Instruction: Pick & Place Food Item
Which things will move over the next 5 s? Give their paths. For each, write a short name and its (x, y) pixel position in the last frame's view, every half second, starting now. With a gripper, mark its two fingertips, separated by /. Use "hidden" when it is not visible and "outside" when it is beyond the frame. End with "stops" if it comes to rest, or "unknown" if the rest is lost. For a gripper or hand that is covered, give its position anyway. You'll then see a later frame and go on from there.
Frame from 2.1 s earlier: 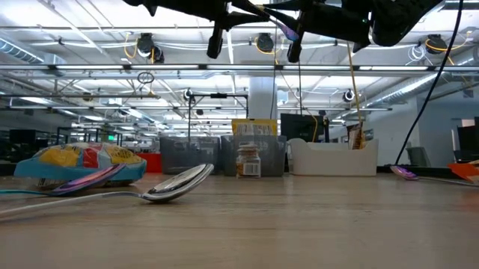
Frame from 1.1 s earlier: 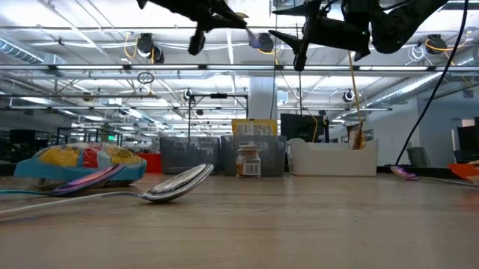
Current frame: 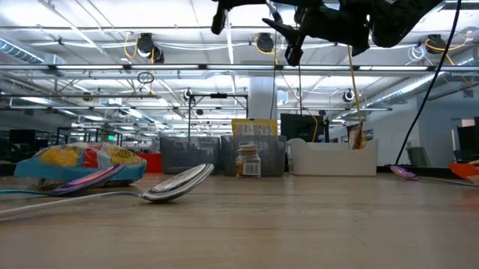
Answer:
iridescent metal spoon: (271, 6) (269, 7) (269, 10) (268, 12) (281, 34) (279, 46) (277, 48) (273, 47) (273, 40) (270, 37) (267, 36)
robot's left gripper: outside (265, 3)/(265, 3) (263, 9)/(263, 8) (257, 23)/(263, 4) (251, 33)/(259, 13) (251, 25)/(256, 4) (247, 34)/(253, 15) (244, 39)/(252, 20) (238, 48)/(246, 30) (243, 39)/(251, 21) (248, 32)/(255, 13)
robot's right gripper: (267, 2)/(263, 20) (266, 12)/(264, 18) (264, 17)/(264, 17) (265, 20)/(265, 20) (287, 53)/(287, 53) (288, 63)/(288, 63) (294, 64)/(294, 64) (291, 57)/(291, 57) (290, 49)/(290, 49) (286, 51)/(286, 51) (284, 49)/(284, 49)

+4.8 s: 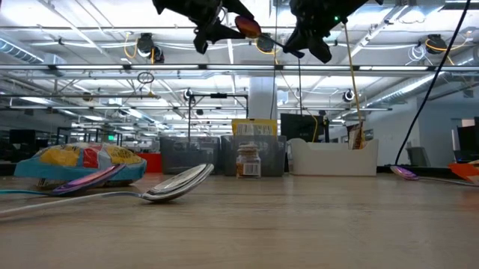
iridescent metal spoon: (267, 37) (267, 34) (269, 34) (269, 34) (268, 38) (267, 42) (266, 46) (250, 37) (243, 35) (260, 50) (267, 50)
robot's left gripper: (246, 36)/(254, 17) (248, 31)/(256, 12) (251, 25)/(253, 18) (251, 25)/(252, 20) (250, 24)/(250, 23) (243, 32)/(244, 31) (233, 48)/(233, 47) (215, 28)/(215, 28) (210, 31)/(210, 30) (226, 40)/(226, 39) (234, 41)/(235, 41)
robot's right gripper: (284, 51)/(284, 51) (285, 49)/(285, 49) (285, 48)/(285, 48) (284, 49)/(284, 47) (281, 26)/(282, 20) outside outside/(302, 9) (279, 27)/(279, 40) (256, 16)/(254, 29) (250, 34)/(250, 47) (246, 27)/(245, 40)

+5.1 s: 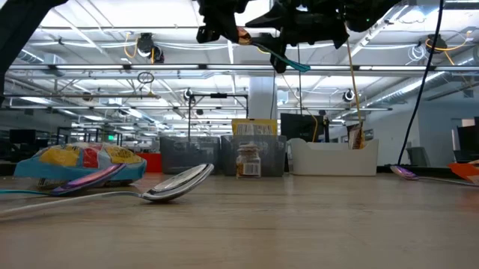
iridescent metal spoon: (269, 50) (273, 47) (273, 41) (272, 40) (277, 26) (278, 9) (277, 5) (275, 4) (275, 4) (272, 6) (239, 23)
robot's left gripper: (236, 40)/(236, 40) (238, 38)/(238, 37) (242, 36)/(245, 27) (231, 37)/(235, 23) (246, 15)/(251, 1) (270, 12)/outside (275, 8)/outside (281, 10)/outside (283, 2)/(284, 1) outside (243, 24)/(243, 24)
robot's right gripper: (246, 28)/(245, 40) (246, 34)/(246, 35) (245, 36)/(245, 36) (250, 37)/(250, 37) (272, 15)/(272, 15) outside outside outside outside outside outside/(290, 8)

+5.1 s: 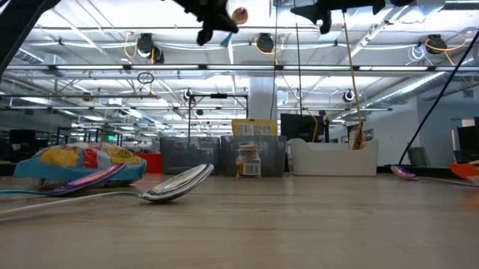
iridescent metal spoon: (234, 25) (216, 56) (209, 98) (206, 111) (203, 124) (201, 137) (199, 144) (197, 151) (196, 156) hidden hidden
robot's left gripper: (237, 30)/(237, 30) (220, 59)/(221, 59) (211, 102)/(211, 102) (205, 122)/(205, 122) (203, 133)/(204, 133) (202, 144)/(202, 143) (202, 147)/(202, 147) (198, 155)/(198, 155) (197, 153)/(197, 153) (195, 156)/(195, 155) (190, 155)/(201, 149)
robot's right gripper: outside/(290, 10) (286, 8)/(290, 20) (285, 24)/(290, 35) (286, 28)/(290, 39) stops

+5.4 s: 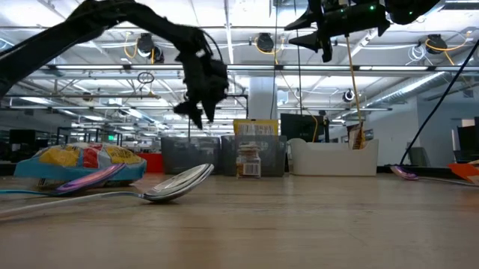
robot's left gripper: (199, 127)/(210, 120) (208, 60)/(216, 48) (194, 40)/(201, 18) (185, 23)/outside (230, 20)/outside (160, 29)/outside outside outside outside outside outside
robot's right gripper: (285, 31)/(289, 42) (286, 50)/(292, 60) (286, 58)/(292, 69) (282, 52)/(287, 64) (279, 44)/(283, 57) (278, 43)/(281, 57) (283, 45)/(284, 61) (284, 30)/(285, 48) stops

